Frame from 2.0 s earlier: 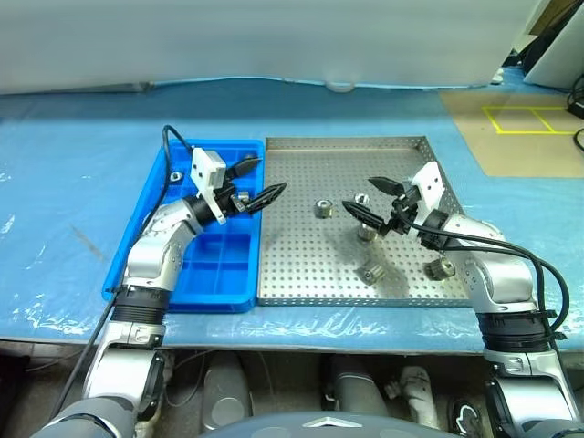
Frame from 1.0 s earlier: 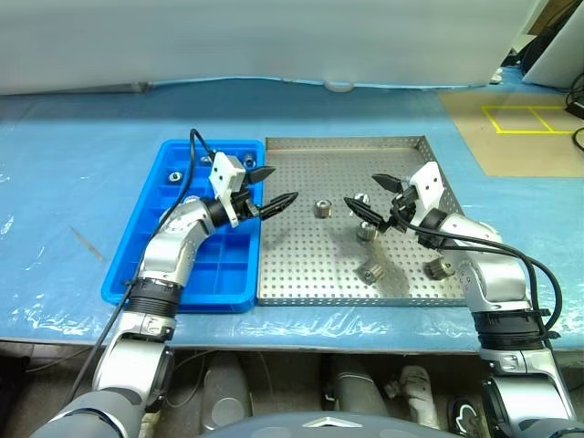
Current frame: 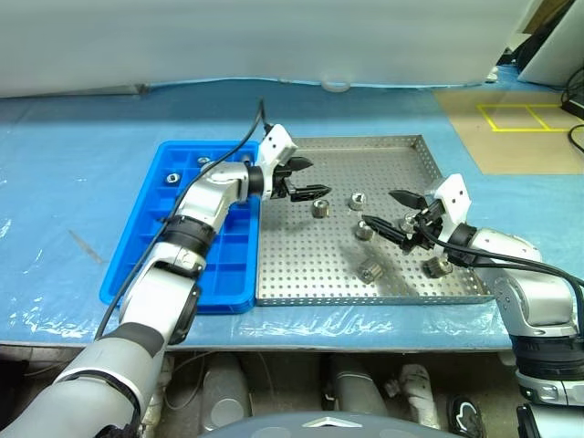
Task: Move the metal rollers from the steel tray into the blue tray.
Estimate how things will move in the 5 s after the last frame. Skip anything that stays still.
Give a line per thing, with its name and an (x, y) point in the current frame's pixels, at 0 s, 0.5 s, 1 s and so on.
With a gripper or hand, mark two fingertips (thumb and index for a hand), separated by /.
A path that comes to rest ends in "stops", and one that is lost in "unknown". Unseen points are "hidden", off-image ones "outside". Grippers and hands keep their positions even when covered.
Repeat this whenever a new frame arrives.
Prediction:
metal roller: (320, 209) (311, 208) (316, 187) (248, 154) (172, 181) (160, 215) hidden (149, 229) (135, 239) (128, 243) (122, 247)
metal roller: (358, 201) (348, 199) (346, 198) (352, 201) (364, 204) (362, 203) (365, 203) (351, 198) (336, 194) (330, 186) (324, 177)
metal roller: (364, 230) (356, 227) (355, 226) (362, 229) (374, 233) (372, 232) (375, 232) (359, 226) (347, 222) (343, 221) (338, 220)
metal roller: (370, 271) (363, 267) (362, 267) (368, 270) (379, 275) (377, 274) (380, 273) (365, 267) (354, 263) (350, 261) (346, 260)
metal roller: (409, 223) (401, 218) (400, 216) (405, 221) hidden hidden hidden (403, 217) (389, 212) (384, 210) (379, 207)
metal roller: (437, 266) (430, 260) (428, 258) (433, 264) hidden hidden hidden (432, 259) (419, 251) (414, 248) (410, 245)
left gripper: (314, 163)/(332, 189) (310, 203)/(318, 225) (316, 183)/(322, 193) (241, 154)/(258, 159) (162, 183)/(183, 181) (151, 215)/(171, 213) (171, 185)/(203, 181) (284, 156)/(313, 172) (331, 159)/(356, 178) (328, 162)/(347, 177) (325, 166)/(338, 175)
right gripper: (389, 193)/(361, 216) (412, 193)/(380, 214) (410, 186)/(376, 207) (334, 149)/(309, 174) (301, 148)/(282, 177) (308, 157)/(291, 186) (318, 151)/(298, 180) (413, 152)/(380, 172) (456, 167)/(415, 185) (460, 164)/(416, 182) (463, 160)/(417, 178)

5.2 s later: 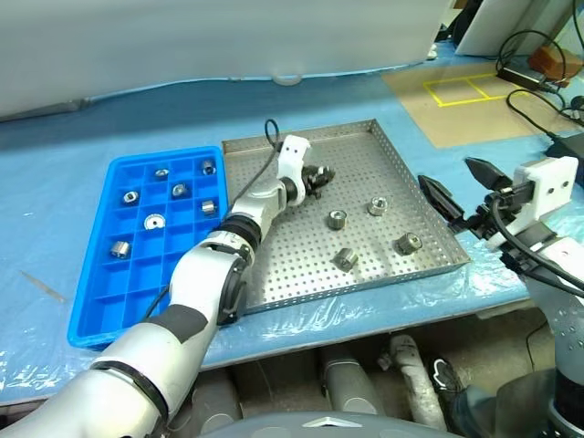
metal roller: (120, 249) (148, 233) (180, 214) hidden hidden hidden (128, 242) (118, 249) (124, 247) (146, 234) (168, 221)
metal roller: (322, 173) (261, 174) (185, 198) hidden hidden hidden (116, 308) (107, 318) (109, 318) hidden hidden
metal roller: (337, 219) hidden hidden hidden hidden (367, 227) (341, 220) (334, 206) (318, 178) (272, 199) (227, 221)
metal roller: (345, 259) (365, 269) (387, 279) (386, 277) (383, 273) (373, 267) (349, 259) (342, 258) (346, 260) (363, 266) (380, 273)
metal roller: (377, 206) hidden hidden hidden hidden (411, 219) (381, 208) (373, 205) (375, 205) hidden hidden
metal roller: (408, 244) (435, 260) (465, 278) (462, 277) (454, 271) (440, 261) (412, 245) (404, 241) (405, 242) hidden hidden
left gripper: (324, 168)/(335, 174) (256, 170)/(273, 174) (175, 195)/(198, 197) (201, 201)/(226, 207) (246, 181)/(270, 195) (296, 169)/(319, 191) (341, 194)/(359, 216) (338, 197)/(355, 215) (322, 170)/(338, 181) (273, 192)/(291, 200) (223, 215)/(243, 219)
right gripper: (464, 159)/(418, 176) (362, 152)/(333, 175) (258, 148)/(245, 178) (286, 151)/(270, 180) (326, 152)/(305, 178) (377, 156)/(349, 179) (441, 172)/(400, 189) (435, 175)/(394, 192) (374, 178)/(346, 201) (339, 182)/(319, 208) (304, 186)/(293, 216)

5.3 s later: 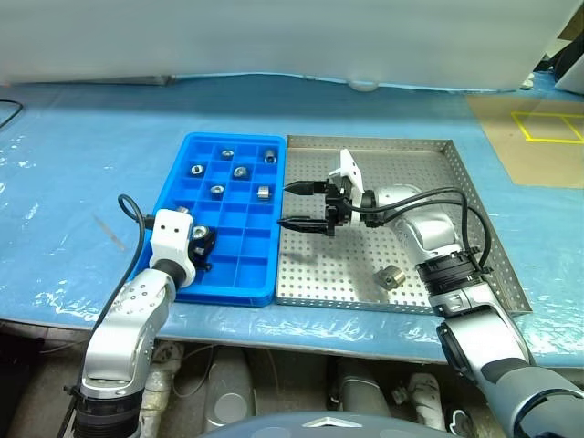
metal roller: (182, 214) hidden hidden hidden (150, 228) (170, 218) (191, 208) (183, 211) (163, 220) (146, 229) (143, 232)
metal roller: hidden hidden hidden hidden hidden hidden (172, 262) (160, 269) (142, 280) (128, 291) (127, 294)
metal roller: (200, 234) hidden hidden hidden hidden hidden (213, 232) hidden hidden hidden (163, 253)
metal roller: (391, 277) (384, 273) (375, 268) (360, 254) (336, 208) (298, 198) (260, 187) hidden hidden hidden hidden
metal roller: hidden hidden hidden hidden hidden hidden (452, 239) hidden hidden (396, 212) (381, 199)
metal roller: hidden hidden (437, 264) hidden (427, 255) (450, 270) (473, 285) (465, 279) (443, 266) (425, 253) (421, 252)
left gripper: (193, 228)/(214, 231) (235, 204)/(258, 221) (288, 174)/(309, 205) (292, 172)/(312, 204) (284, 163)/(306, 193) (239, 177)/(268, 203) (193, 191)/(230, 213) (215, 190)/(248, 214) (262, 186)/(288, 213) (301, 182)/(321, 212) (310, 187)/(328, 218)
right gripper: (283, 188)/(276, 221) (313, 196)/(301, 227) (350, 206)/(331, 235) (344, 222)/(330, 241) (327, 202)/(318, 214) (289, 191)/(279, 203) (250, 180)/(241, 192) (279, 185)/(267, 199) (342, 182)/(322, 196) (391, 183)/(366, 193) (397, 198)/(379, 206)

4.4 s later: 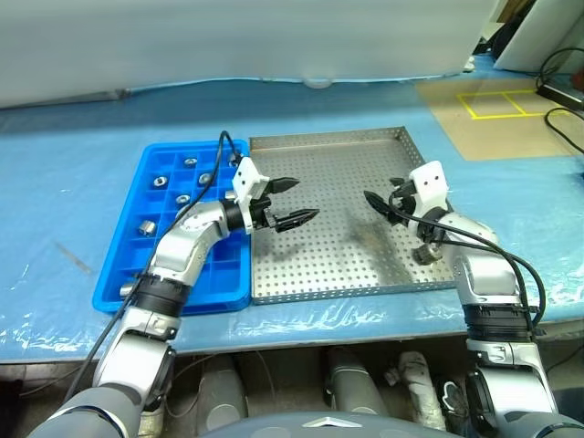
metal roller: (147, 228) (144, 231) (143, 232) (150, 227) (154, 224) hidden (195, 205) (207, 202) (206, 202) (193, 208) (154, 224)
metal roller: (129, 290) (127, 294) (126, 296) hidden hidden (146, 282) (172, 261) (183, 255) (183, 255) hidden hidden
metal roller: hidden hidden (163, 253) hidden hidden hidden (212, 231) (223, 226) (222, 226) (219, 228) hidden
metal roller: hidden hidden hidden hidden hidden (217, 223) (245, 214) (255, 213) (255, 213) (252, 214) hidden
metal roller: (399, 214) (384, 202) (374, 195) (382, 196) (379, 193) (319, 166) (252, 202) (252, 245) (241, 262) (232, 267) (203, 275)
metal roller: (426, 254) (422, 252) (421, 252) (427, 255) (429, 258) hidden (475, 287) (487, 297) (486, 295) (480, 290) hidden
left gripper: (299, 181)/(319, 211) (308, 186)/(326, 217) (305, 189)/(323, 220) (283, 187)/(304, 216) (272, 189)/(295, 217) (223, 190)/(250, 216) (167, 221)/(203, 244) (180, 224)/(214, 248) (197, 218)/(230, 243) (239, 212)/(266, 240) (290, 204)/(308, 236)
right gripper: (390, 180)/(363, 191) (396, 195)/(376, 203) (394, 200)/(378, 206) (386, 181)/(366, 190) (378, 182)/(360, 191) (309, 153)/(295, 164) (228, 192)/(225, 211) (226, 239)/(229, 260) (225, 233)/(227, 271) (273, 210)/(265, 242) (340, 202)/(320, 228)
human hand: outside outside outside outside outside outside outside outside outside (522, 297)/(492, 263) (408, 218)/(391, 208)

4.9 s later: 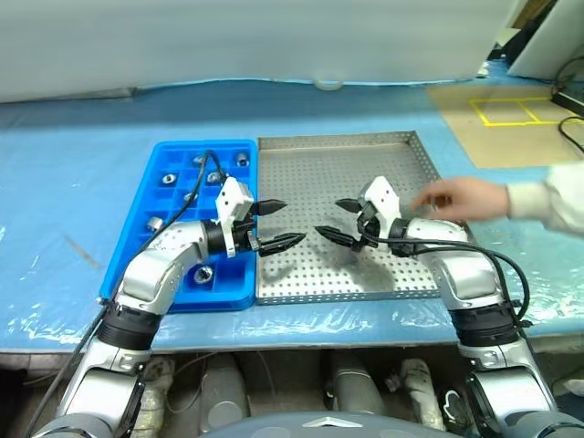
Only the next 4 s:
metal roller: (155, 224) (148, 227) (147, 228) (150, 227) (157, 223) (171, 216) (184, 211) (186, 211) (165, 220)
metal roller: (203, 275) (199, 277) (197, 278) (199, 278) (204, 276) (214, 271) (224, 267) (228, 266) (212, 274)
metal roller: hidden (297, 223) (302, 228) (306, 230) (311, 220) (282, 204) (262, 216) (261, 238) (243, 247)
left gripper: (287, 203)/(306, 235) (300, 207)/(316, 239) (304, 209)/(318, 242) (273, 208)/(291, 239) (260, 208)/(281, 238) (231, 211)/(256, 238) (214, 213)/(242, 240) (236, 207)/(261, 235) (270, 186)/(291, 214)
right gripper: (335, 202)/(315, 228) (362, 203)/(338, 226) (370, 203)/(346, 224) (329, 193)/(308, 215) (317, 203)/(304, 220) (278, 195)/(270, 212) (256, 207)/(251, 228) (275, 205)/(267, 230) (330, 183)/(311, 204)
human hand: (429, 215)/(412, 206) (326, 227)/(309, 215) (328, 204)/(304, 180) outside outside outside outside outside outside

